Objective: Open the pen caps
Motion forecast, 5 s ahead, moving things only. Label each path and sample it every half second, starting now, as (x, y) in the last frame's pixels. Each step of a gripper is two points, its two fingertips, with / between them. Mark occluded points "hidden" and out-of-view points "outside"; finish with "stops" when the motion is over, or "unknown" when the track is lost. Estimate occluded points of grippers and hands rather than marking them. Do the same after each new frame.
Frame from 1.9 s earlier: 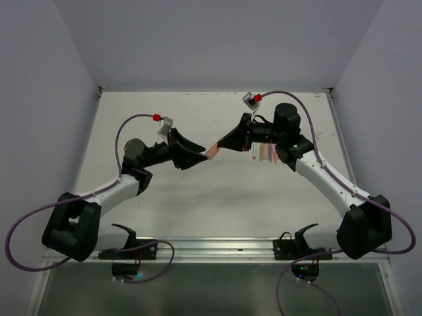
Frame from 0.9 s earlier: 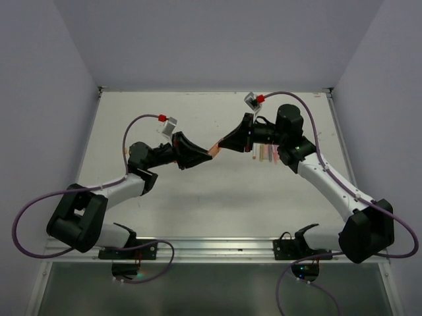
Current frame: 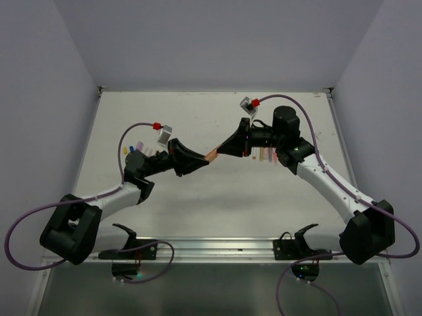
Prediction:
orange highlighter pen: (215, 153) (215, 151) (221, 142) (223, 144) (224, 153) (223, 160) (217, 166) (217, 166) (219, 163) (217, 159) (210, 162)
robot's left gripper: (208, 159)/(208, 161) (206, 163)/(207, 164) (208, 161)/(209, 164) (200, 157)/(206, 160) (166, 147)/(187, 146) (136, 146)/(161, 145) (130, 154)/(156, 152) (130, 154)/(155, 152) (130, 154)/(155, 153) stops
robot's right gripper: (218, 148)/(219, 147) (221, 143)/(222, 142) (223, 139)/(224, 137) (225, 140)/(226, 138) (224, 149)/(226, 147) (221, 157)/(223, 156) (215, 163)/(217, 162) (216, 163)/(218, 161) (218, 161)/(220, 158) (217, 156)/(219, 154) (207, 159)/(208, 157)

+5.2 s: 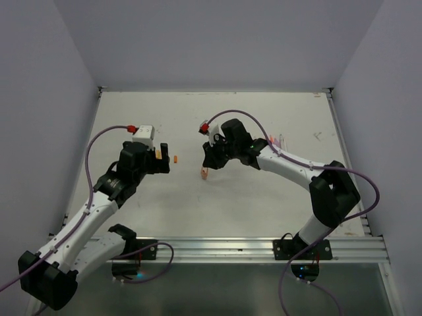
orange highlighter pen: (206, 167) (205, 167) (203, 167) (201, 166) (200, 164) (201, 171) (205, 180) (207, 188) (212, 189) (219, 181) (218, 180)
robot's left gripper: (145, 157)/(168, 158) (171, 182)/(190, 182) (177, 182)/(195, 180) (177, 179)/(195, 177) (179, 173)/(196, 171) (183, 171)/(199, 170) (184, 174)/(201, 175) (179, 173)/(197, 174) (169, 168)/(189, 167) (152, 157)/(174, 154) (146, 160)/(168, 157)
robot's right gripper: (204, 164)/(206, 162) (203, 163)/(205, 161) (202, 163)/(203, 161) (200, 161)/(202, 159) (199, 163)/(200, 161) (199, 163)/(200, 161) (203, 173)/(205, 172) (205, 185)/(206, 183) (204, 182)/(205, 180) (215, 171)/(217, 168) (215, 171)/(217, 169)

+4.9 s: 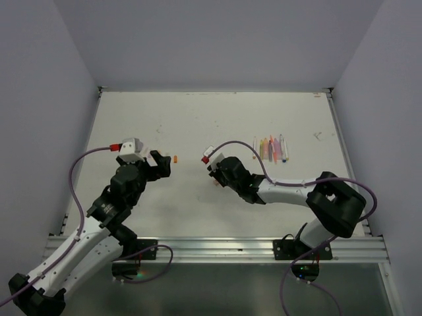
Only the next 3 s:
robot's left gripper: (147, 159)/(169, 157) (142, 159)/(165, 155) (129, 155)/(153, 150) (127, 157)/(152, 152) (49, 151)/(79, 136) (19, 171)/(49, 152) (25, 172)/(54, 152)
robot's right gripper: (215, 171)/(217, 169) (210, 183)/(217, 174) (206, 183)/(222, 166) (271, 136)/(298, 138) (338, 135)/(371, 144) (345, 142)/(379, 149) (339, 142)/(374, 148)

